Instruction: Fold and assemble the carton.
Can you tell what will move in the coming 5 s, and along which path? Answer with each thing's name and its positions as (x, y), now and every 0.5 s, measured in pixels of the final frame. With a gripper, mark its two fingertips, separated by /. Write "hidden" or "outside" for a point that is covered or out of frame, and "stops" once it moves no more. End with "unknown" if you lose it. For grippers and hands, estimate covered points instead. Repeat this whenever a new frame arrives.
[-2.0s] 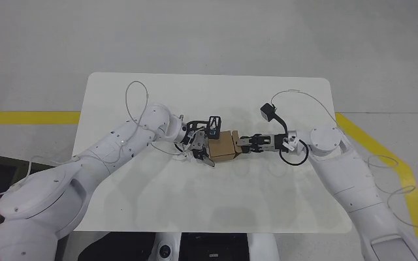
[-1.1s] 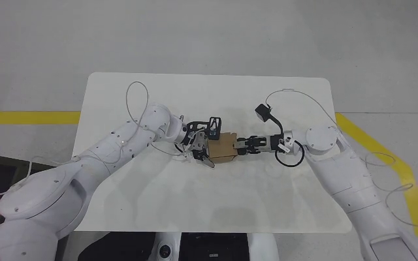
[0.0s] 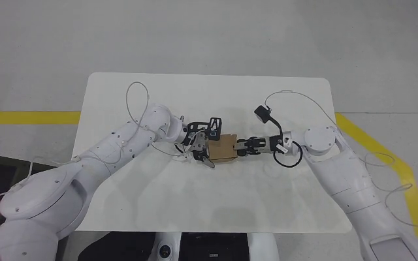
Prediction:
left gripper: (214, 168)/(217, 136) (214, 168)/(217, 136) (214, 168)/(217, 136) (214, 168)/(217, 136) (214, 168)/(217, 136) (211, 166)/(214, 134) (202, 153)/(201, 119) (194, 130)/(188, 93) (191, 113)/(180, 74) (189, 106)/(176, 67) (188, 106)/(176, 67)
right gripper: (234, 146)/(235, 149) (232, 147)/(233, 149) (235, 144)/(236, 147) (237, 144)/(238, 147) (234, 146)/(235, 149) (236, 143)/(237, 146) (246, 135)/(247, 138) (257, 120)/(258, 122) (271, 96)/(271, 98) (276, 87)/(276, 89) (277, 85)/(277, 87)

